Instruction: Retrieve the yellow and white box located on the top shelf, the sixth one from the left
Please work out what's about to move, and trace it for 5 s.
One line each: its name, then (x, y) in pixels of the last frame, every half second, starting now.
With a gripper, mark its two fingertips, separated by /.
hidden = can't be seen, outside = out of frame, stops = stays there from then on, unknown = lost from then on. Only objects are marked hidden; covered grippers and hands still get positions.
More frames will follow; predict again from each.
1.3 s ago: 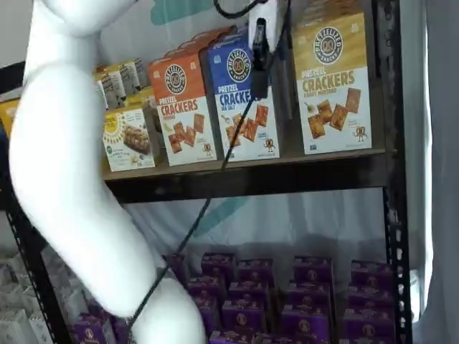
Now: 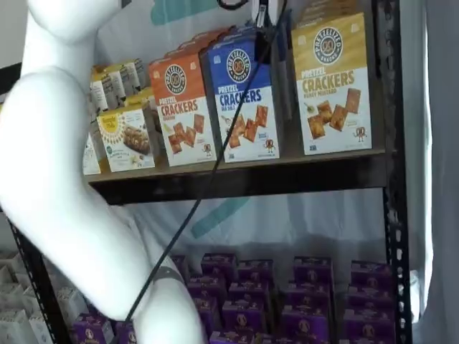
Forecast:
gripper: (264, 59)/(274, 23) (292, 44)/(296, 2) (307, 44)/(309, 7) (310, 45)/(312, 13) (309, 51)/(311, 23) (310, 43)/(312, 15) (314, 49)/(315, 22) (315, 50)/(317, 29) (315, 51)/(316, 33) (314, 51)/(315, 36) (315, 50)/(316, 37)

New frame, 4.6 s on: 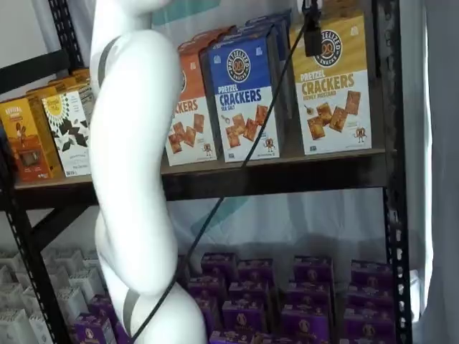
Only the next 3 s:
yellow and white pretzel crackers box: (332, 87) (332, 86) (330, 86) (326, 85) (316, 89) (299, 99) (285, 107)
gripper: (314, 51)/(315, 36) (315, 50)/(316, 37) (315, 48)/(316, 36) (311, 45)/(313, 33) (299, 48)/(301, 35) (276, 58)/(280, 46) (256, 72)/(262, 60)

